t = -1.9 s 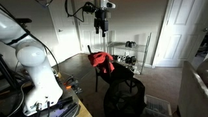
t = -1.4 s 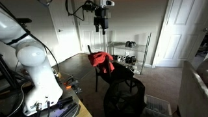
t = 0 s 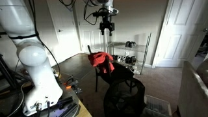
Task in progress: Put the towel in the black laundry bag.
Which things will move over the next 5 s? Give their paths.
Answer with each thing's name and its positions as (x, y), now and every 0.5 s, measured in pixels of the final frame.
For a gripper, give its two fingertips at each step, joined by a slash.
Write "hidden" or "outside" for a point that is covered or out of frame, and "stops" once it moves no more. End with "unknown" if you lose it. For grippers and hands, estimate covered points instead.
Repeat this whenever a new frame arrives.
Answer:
red towel: (102, 61) (102, 61) (102, 61) (102, 61) (102, 61) (102, 61) (102, 61) (102, 60) (102, 59) (103, 56) (105, 52)
gripper: (110, 36)/(103, 35) (110, 37)/(103, 36) (107, 47)/(100, 45) (108, 54)/(101, 52) (110, 54)/(103, 52) (109, 55)/(103, 53) (108, 55)/(101, 53) (106, 55)/(103, 54) (106, 51)/(105, 51) (106, 42)/(105, 42) (109, 35)/(108, 35)

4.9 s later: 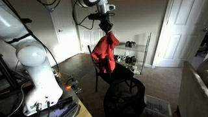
red towel: (105, 52) (106, 52) (110, 51) (124, 50) (141, 50) (137, 50) (139, 51) (140, 57) (143, 67) (137, 65) (136, 64)
gripper: (108, 35)/(108, 35) (109, 35)/(108, 35) (110, 36)/(109, 36) (127, 25)/(127, 25) (138, 20)/(138, 20) (140, 20)/(140, 19) (140, 20)/(139, 20) (145, 28)/(145, 27) (145, 30)/(145, 30) (142, 29)/(141, 29) (140, 28)/(140, 28)

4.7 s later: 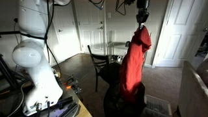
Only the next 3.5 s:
red towel: (134, 64) (137, 64) (131, 83) (126, 96) stops
gripper: (141, 29)/(141, 29) (139, 27)/(138, 27) (139, 27)/(136, 27) (140, 26)/(135, 26) stops

